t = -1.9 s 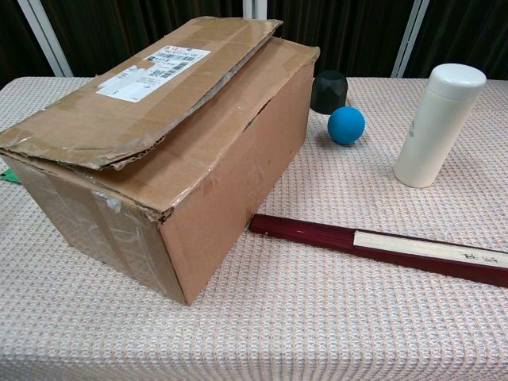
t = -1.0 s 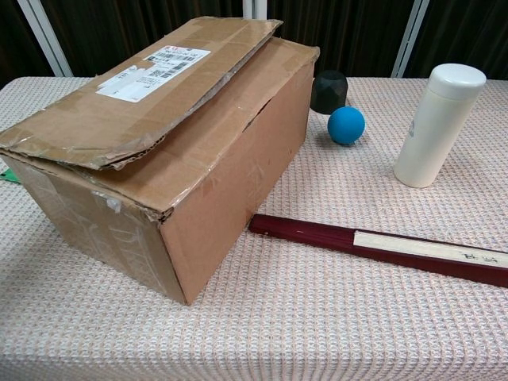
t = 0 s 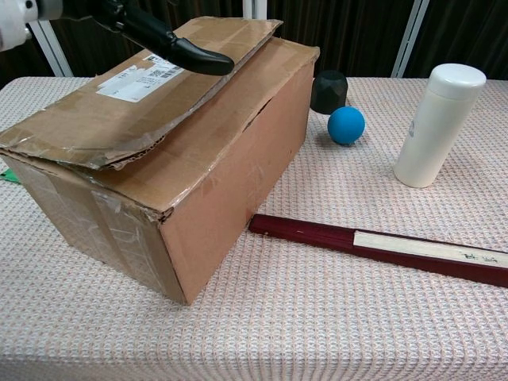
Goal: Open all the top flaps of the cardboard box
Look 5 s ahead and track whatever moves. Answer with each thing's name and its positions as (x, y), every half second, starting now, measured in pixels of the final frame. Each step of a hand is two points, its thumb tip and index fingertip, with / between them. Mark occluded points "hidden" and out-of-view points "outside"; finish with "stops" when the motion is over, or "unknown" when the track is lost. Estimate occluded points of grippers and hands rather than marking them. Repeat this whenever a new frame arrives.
cardboard box: (168, 148) (168, 148) (166, 146) (155, 133) (154, 133) (164, 145) stops
left robot hand: (231, 67)/(210, 0) (240, 110)/(208, 67) (219, 102)/(189, 78) (161, 2)/(123, 0) outside outside outside outside outside outside outside
right robot hand: outside outside outside outside outside outside outside (187, 23)/(131, 0) (117, 66)/(56, 31) (97, 57)/(59, 66) (103, 67)/(69, 78)

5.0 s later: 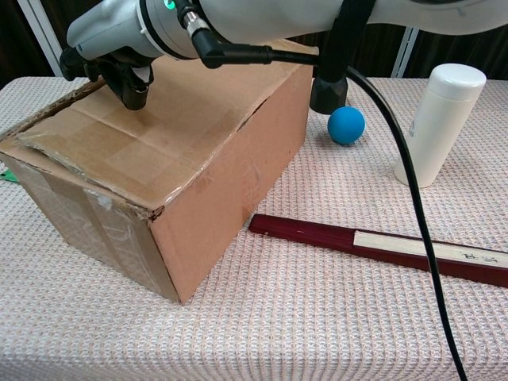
cardboard box: (166, 148) (168, 148) (166, 141) (167, 137) (171, 137) (187, 146) (206, 155) (206, 155) (206, 155) (210, 150) (213, 146)
right robot hand: (103, 67)/(69, 78) (111, 60)/(91, 85) (116, 19)/(93, 34) outside outside outside (396, 2)/(318, 41) (271, 40)/(199, 55) (232, 78)/(181, 89) (237, 43)/(186, 52) (282, 0)/(238, 0)

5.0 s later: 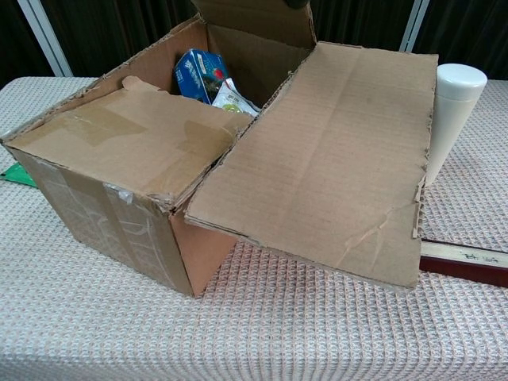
cardboard box: (213, 146) (213, 146) (213, 146) (212, 149) (212, 149) (212, 149) (210, 151) (179, 165) (168, 157) (164, 154) (166, 158)
left robot hand: outside outside outside outside (65, 62)/(83, 4) (202, 68)/(221, 64) (193, 99)/(198, 107) (184, 45)/(173, 78) outside outside outside

